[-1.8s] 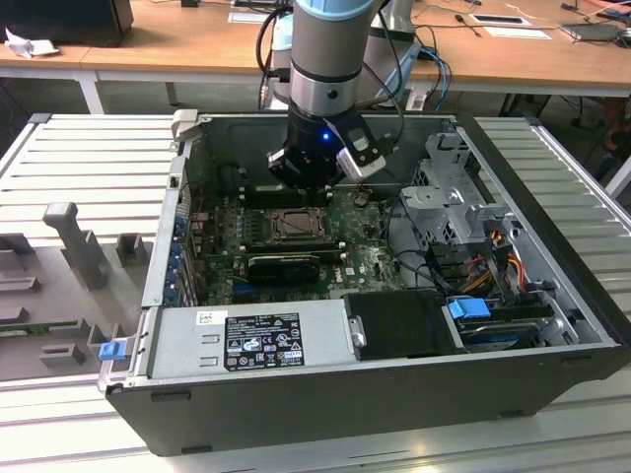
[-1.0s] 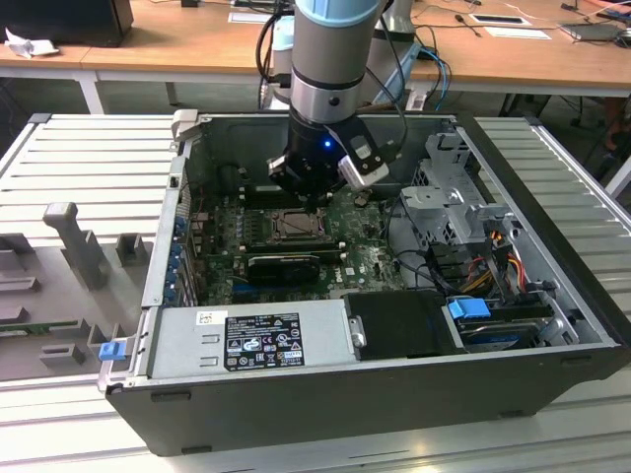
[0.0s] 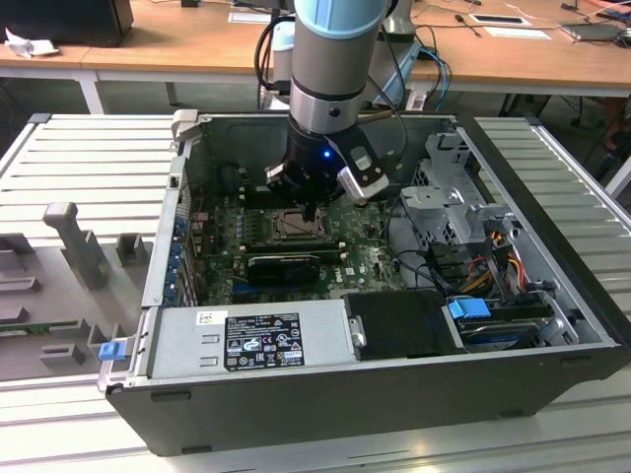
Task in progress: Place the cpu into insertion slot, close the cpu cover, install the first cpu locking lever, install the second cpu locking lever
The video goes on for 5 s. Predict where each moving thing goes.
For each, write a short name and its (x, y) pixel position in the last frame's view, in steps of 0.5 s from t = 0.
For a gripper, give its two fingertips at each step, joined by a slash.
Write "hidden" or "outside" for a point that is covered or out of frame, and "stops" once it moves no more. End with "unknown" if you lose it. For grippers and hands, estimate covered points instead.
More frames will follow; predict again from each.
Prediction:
gripper: (308, 218)/(308, 219) (306, 223)/(306, 223) (294, 228)/(294, 228) (287, 232)/(286, 232) (284, 235)/(284, 235) (280, 235)/(280, 235) (279, 236)/(279, 236) (277, 237)/(277, 237) (275, 240)/(275, 240) stops

